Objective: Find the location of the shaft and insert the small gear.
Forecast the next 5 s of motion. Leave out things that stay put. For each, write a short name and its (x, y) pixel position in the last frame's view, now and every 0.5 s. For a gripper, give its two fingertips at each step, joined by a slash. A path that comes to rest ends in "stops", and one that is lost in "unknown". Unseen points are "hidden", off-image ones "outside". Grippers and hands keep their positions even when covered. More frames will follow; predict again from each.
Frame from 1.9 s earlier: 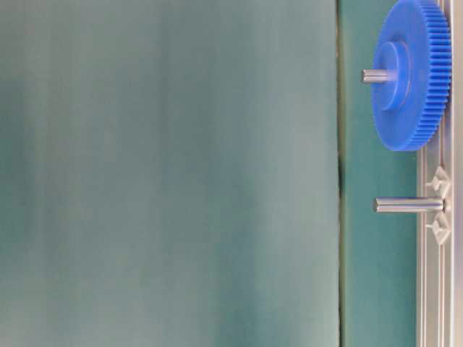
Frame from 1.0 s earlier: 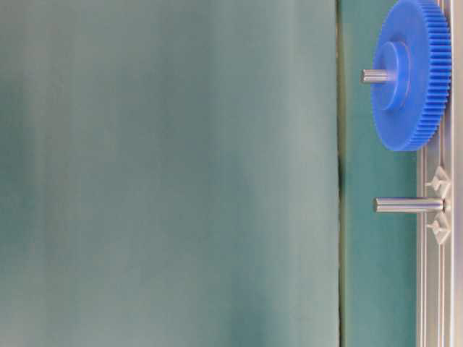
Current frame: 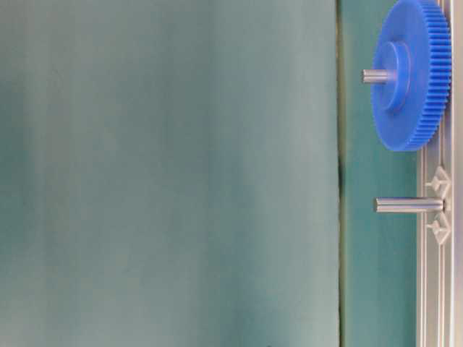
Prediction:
robot's left gripper: outside (293, 331)/(293, 333) (335, 302)/(336, 303) (397, 277)/(399, 279) (448, 257)/(450, 259) outside outside outside outside outside outside

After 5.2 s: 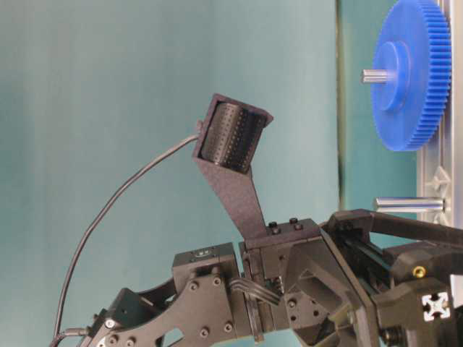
small blue gear: hidden hidden hidden hidden hidden hidden hidden (432, 268) (375, 257) (338, 242) (301, 227)
robot's left gripper: outside outside outside outside outside outside outside (414, 254)/(459, 281) (295, 233)/(313, 254) (257, 219)/(269, 239) (239, 206)/(249, 224)

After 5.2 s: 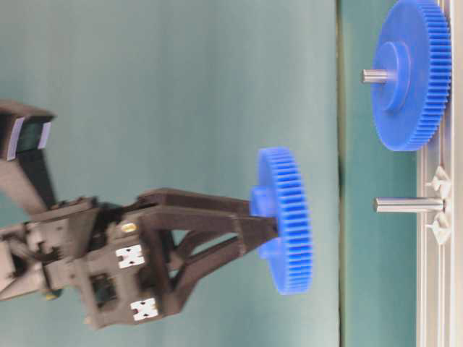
small blue gear: (285, 220) (296, 204) (316, 195) (343, 196) (362, 203) (377, 203) (377, 198) (372, 204) stops
robot's left gripper: (254, 204)/(265, 221) (262, 185)/(276, 199) (279, 181)/(295, 194) (303, 179)/(323, 193) (323, 185)/(345, 199) (338, 185)/(363, 199) (343, 188)/(368, 201) (336, 201)/(360, 213) (337, 191)/(360, 201) (343, 202)/(367, 214) (340, 198)/(364, 208)

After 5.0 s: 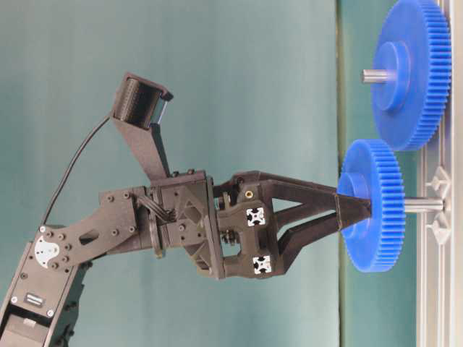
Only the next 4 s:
small blue gear: (372, 205) (388, 206) (404, 207) (410, 206) stops
robot's left gripper: (341, 198)/(364, 209) (342, 193)/(366, 204) (345, 195)/(368, 206) (363, 193)/(396, 205) (355, 187)/(390, 200) (285, 182)/(307, 193) (268, 189)/(286, 202) (266, 190)/(284, 204) (263, 192)/(279, 203)

